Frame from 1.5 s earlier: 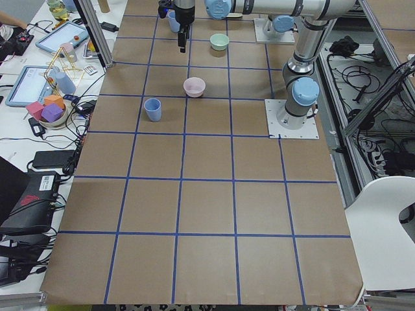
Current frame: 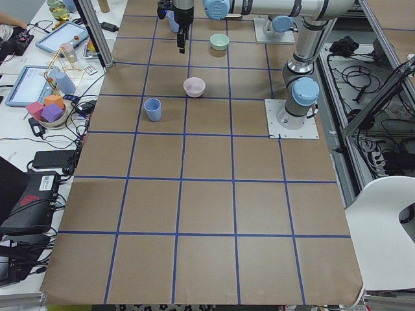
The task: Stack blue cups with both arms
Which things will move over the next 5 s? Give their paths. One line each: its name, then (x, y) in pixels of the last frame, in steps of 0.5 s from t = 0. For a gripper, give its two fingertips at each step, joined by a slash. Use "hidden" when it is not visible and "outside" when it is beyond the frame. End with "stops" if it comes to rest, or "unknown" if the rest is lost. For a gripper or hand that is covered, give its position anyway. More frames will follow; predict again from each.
blue cup: (153, 110) (153, 110) (153, 110) (154, 109) (160, 91) (166, 73) (173, 58) (181, 59) (186, 59) stops
blue cup: (174, 22) (174, 22) (174, 22) (174, 22) hidden hidden hidden hidden (173, 13) (177, 25) (182, 34)
right gripper: (182, 53)/(182, 49) (163, 76)/(162, 72) (154, 94)/(153, 90) (154, 105)/(153, 100) (160, 86)/(159, 81) (167, 67)/(166, 63) (174, 51)/(173, 48) (182, 52)/(181, 49) (188, 49)/(187, 46) (190, 42)/(190, 38) (190, 42)/(190, 38)
left gripper: outside outside outside (174, 14)/(174, 11) outside outside outside outside (173, 8)/(173, 5) (178, 18)/(177, 16) (183, 27)/(182, 24)

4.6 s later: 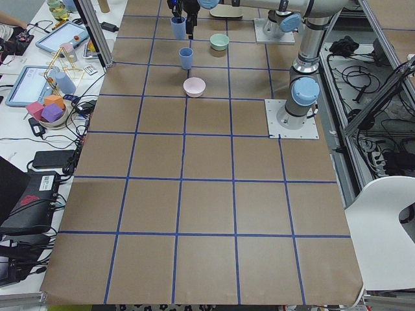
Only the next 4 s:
blue cup: (178, 28) (184, 36) (188, 42) (188, 45) (188, 45) (187, 48) stops
left gripper: (179, 21)/(178, 19) (184, 29)/(183, 27) (187, 35)/(187, 32) (187, 38)/(187, 35) (187, 38)/(187, 36) (183, 32)/(182, 29) (181, 28)/(180, 25) outside outside

